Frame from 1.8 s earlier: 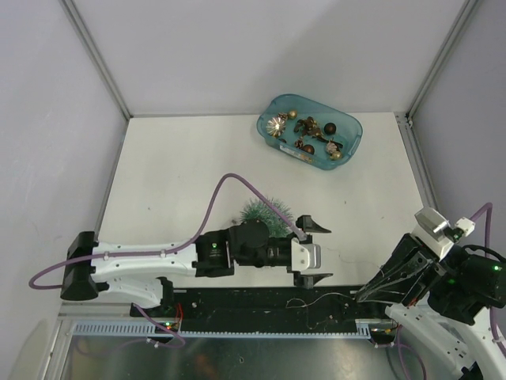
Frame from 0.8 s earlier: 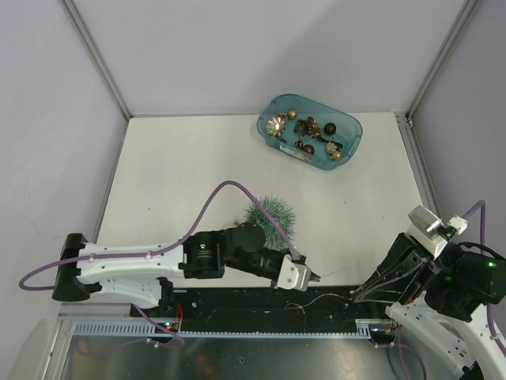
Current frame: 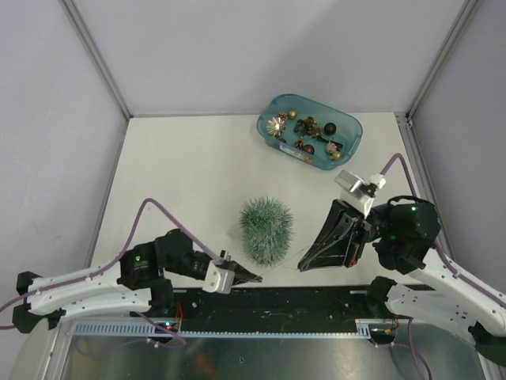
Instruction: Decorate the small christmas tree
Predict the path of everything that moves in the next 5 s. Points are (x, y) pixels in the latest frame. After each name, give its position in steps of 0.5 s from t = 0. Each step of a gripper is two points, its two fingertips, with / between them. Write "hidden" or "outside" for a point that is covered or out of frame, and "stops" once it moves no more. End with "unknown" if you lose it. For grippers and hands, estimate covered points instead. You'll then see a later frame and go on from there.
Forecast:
thin wire light string: (278, 267) (274, 271) (290, 277) (308, 285) (307, 288) (283, 275) (269, 259) (270, 256) (272, 255) (276, 254) (288, 257)
robot's left gripper: (262, 279)/(262, 279) (250, 274)/(250, 274) (281, 282)/(281, 282) (304, 296)/(304, 296) (296, 296)/(296, 296) (273, 283)/(273, 283) (246, 272)/(246, 272) (236, 245)/(236, 245) (243, 246)/(243, 246) (245, 248)/(245, 248) (243, 243)/(243, 243)
robot's right gripper: (298, 263)/(298, 263) (287, 261)/(287, 261) (319, 268)/(319, 268) (341, 279)/(341, 279) (345, 286)/(345, 286) (311, 273)/(311, 273) (283, 243)/(283, 243) (279, 196)/(279, 196) (301, 212)/(292, 200) (307, 232)/(305, 200) (318, 260)/(325, 240)

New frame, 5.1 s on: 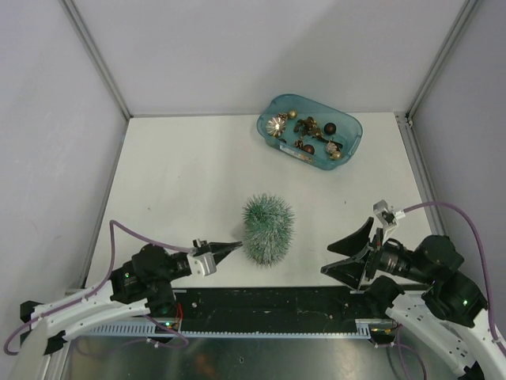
thin wire light string: (291, 258) (300, 260) (300, 260) (293, 261) (289, 262) (285, 263) (285, 254) (282, 253) (272, 237) (262, 219) (267, 203)
robot's left gripper: (242, 243)/(242, 243) (243, 243)/(243, 243) (249, 244)/(249, 244) (248, 240)/(248, 240) (248, 239)/(248, 239) (245, 238)/(245, 238) (241, 240)/(241, 240) (242, 247)/(242, 247) (243, 251)/(243, 251) (235, 244)/(235, 244) (233, 238)/(233, 238)
robot's right gripper: (321, 266)/(327, 247) (317, 282)/(323, 269) (305, 286)/(311, 273) (285, 303)/(292, 289) (282, 297)/(285, 293) (280, 315)/(280, 315) (298, 318)/(298, 318) (304, 311)/(304, 311) (306, 351)/(306, 351) (255, 236)/(255, 236) (280, 142)/(280, 142)

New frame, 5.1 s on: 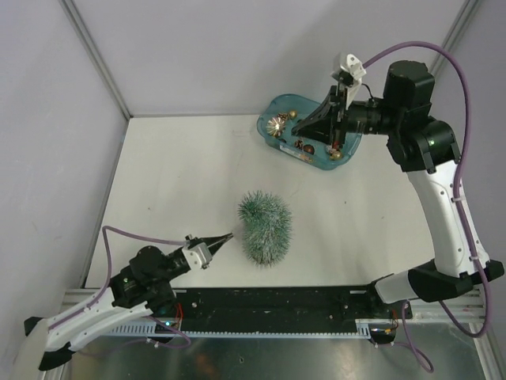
thin wire light string: (278, 199) (289, 199) (302, 203) (313, 217) (311, 239) (311, 245) (312, 245) (313, 245) (313, 246) (315, 250) (317, 250)
robot's left gripper: (233, 234)/(233, 234) (239, 227)/(243, 233) (230, 210)/(247, 236) (227, 209)/(243, 240) (238, 212)/(250, 245) (224, 220)/(231, 253) (254, 233)/(251, 273) (322, 288)/(300, 304) (334, 255)/(320, 275) (321, 229)/(315, 252) (315, 245)/(311, 264)
robot's right gripper: (292, 131)/(292, 131) (312, 155)/(312, 155) (355, 183)/(355, 183) (361, 233)/(361, 233) (344, 271)/(344, 271) (335, 276)/(335, 276) (334, 279)/(334, 279) (335, 283)/(335, 283) (339, 290)/(339, 290) (344, 299)/(344, 299) (345, 300)/(345, 300)

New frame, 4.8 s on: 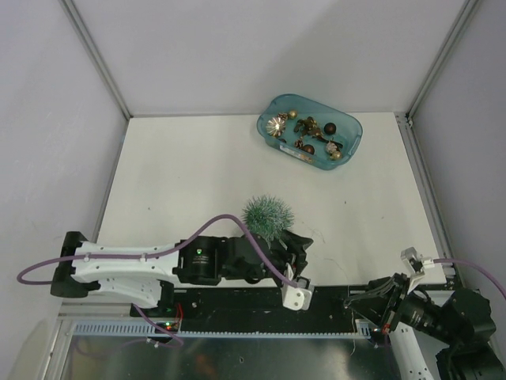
thin wire light string: (316, 250) (318, 250) (318, 250) (301, 267) (275, 252) (264, 247) (258, 244) (250, 236) (259, 230) (266, 226) (272, 222)
robot's left gripper: (313, 243)/(308, 263) (319, 248)/(314, 267) (318, 263)/(318, 263) (277, 283)/(277, 283) (235, 285)/(235, 285) (226, 272)/(226, 272) (225, 269)/(225, 269) (223, 239)/(223, 239) (224, 231)/(224, 231) (242, 228)/(242, 228) (246, 221)/(248, 223)
robot's right gripper: (345, 299)/(345, 299) (346, 301)/(346, 301) (347, 300)/(347, 300) (341, 249)/(341, 249) (338, 192)/(338, 192) (297, 200)/(297, 199) (307, 210)/(310, 202) (296, 202)/(302, 194) (294, 184)/(300, 175) (285, 174)/(293, 165) (290, 165)/(304, 155)

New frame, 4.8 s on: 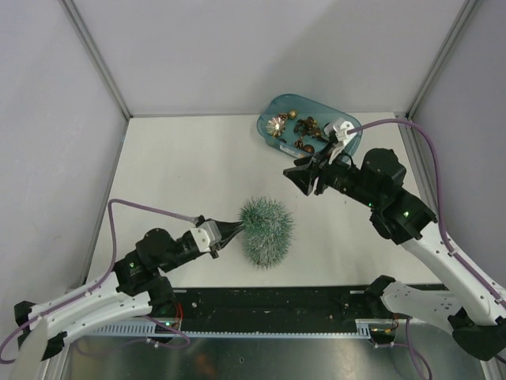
thin wire light string: (270, 223) (275, 220) (275, 223) (276, 223) (276, 224) (276, 231) (276, 249) (264, 249) stops
robot's left gripper: (244, 222)/(245, 224) (249, 220)/(250, 223) (248, 217)/(250, 220) (249, 217)/(250, 219) (247, 213)/(251, 223) (225, 196)/(242, 228) (219, 210)/(231, 246) (233, 243)/(231, 279) (244, 270)/(235, 298) (256, 265)/(251, 293) (260, 273)/(255, 294)
robot's right gripper: (285, 170)/(295, 161) (298, 166)/(312, 153) (299, 206)/(311, 194) (301, 210)/(315, 204) (305, 213)/(305, 213) (315, 240)/(315, 240) (294, 285)/(294, 285) (262, 279)/(262, 279) (263, 266)/(263, 266) (262, 260)/(262, 260) (263, 260)/(263, 260)

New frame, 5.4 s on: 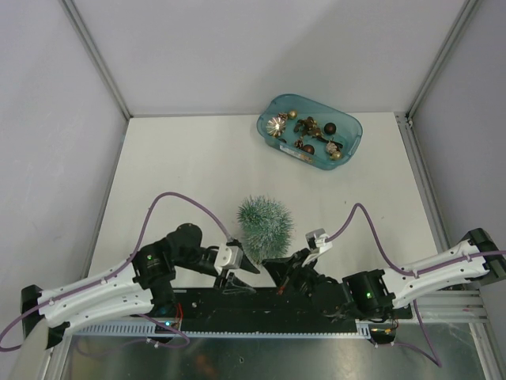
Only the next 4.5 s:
thin wire light string: (262, 247) (262, 247) (261, 247) (261, 247) (261, 247) (257, 244) (253, 239) (255, 236) (260, 232) (266, 231)
robot's left gripper: (260, 274)/(256, 290) (258, 278)/(252, 299) (259, 272)/(255, 293) (259, 277)/(258, 287) (257, 278)/(257, 278) (239, 267)/(239, 267) (223, 251)/(223, 251) (221, 240)/(221, 240) (241, 221)/(241, 221) (247, 212)/(254, 230)
robot's right gripper: (264, 260)/(264, 260) (266, 259)/(266, 259) (262, 264)/(262, 264) (261, 263)/(261, 263) (261, 265)/(265, 263) (289, 261)/(304, 253) (316, 213)/(335, 214) (313, 195)/(333, 199) (293, 198)/(311, 201) (292, 199)/(309, 203)

